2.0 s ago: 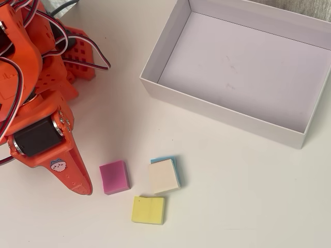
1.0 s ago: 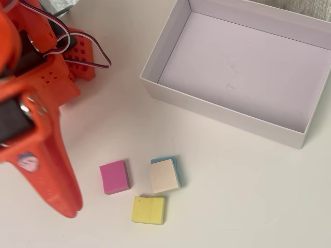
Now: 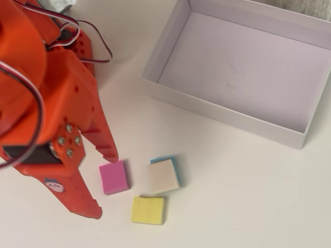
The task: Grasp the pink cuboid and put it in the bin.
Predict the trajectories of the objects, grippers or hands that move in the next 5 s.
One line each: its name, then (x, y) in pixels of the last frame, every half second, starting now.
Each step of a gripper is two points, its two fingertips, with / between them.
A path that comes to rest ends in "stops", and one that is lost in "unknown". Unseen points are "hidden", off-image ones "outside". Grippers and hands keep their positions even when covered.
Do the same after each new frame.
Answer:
pink cuboid: (115, 177) (115, 177) (115, 177) (115, 177) (114, 177) (160, 123) (206, 68) (244, 21) (254, 4) (231, 49) (224, 90)
orange robot gripper: (99, 215)/(115, 160) (109, 212)/(118, 159) (111, 200)/(115, 158) (114, 198)/(114, 161) (117, 196)/(113, 163) (168, 127)/(157, 113) (220, 58)/(200, 64) (262, 3)/(236, 21) (266, 0)/(244, 8) (253, 30)/(221, 48) (278, 21)/(217, 58)

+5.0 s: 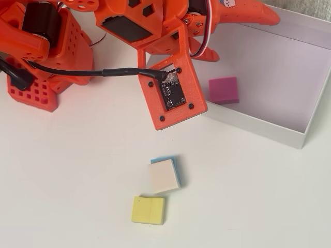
orange robot gripper: (278, 21)/(217, 58) (282, 0)/(246, 67) (78, 147)/(80, 144) (98, 158)/(98, 156) (118, 170)/(117, 167) (133, 178)/(131, 176) (129, 172)/(128, 170) (128, 169)/(126, 167) stops

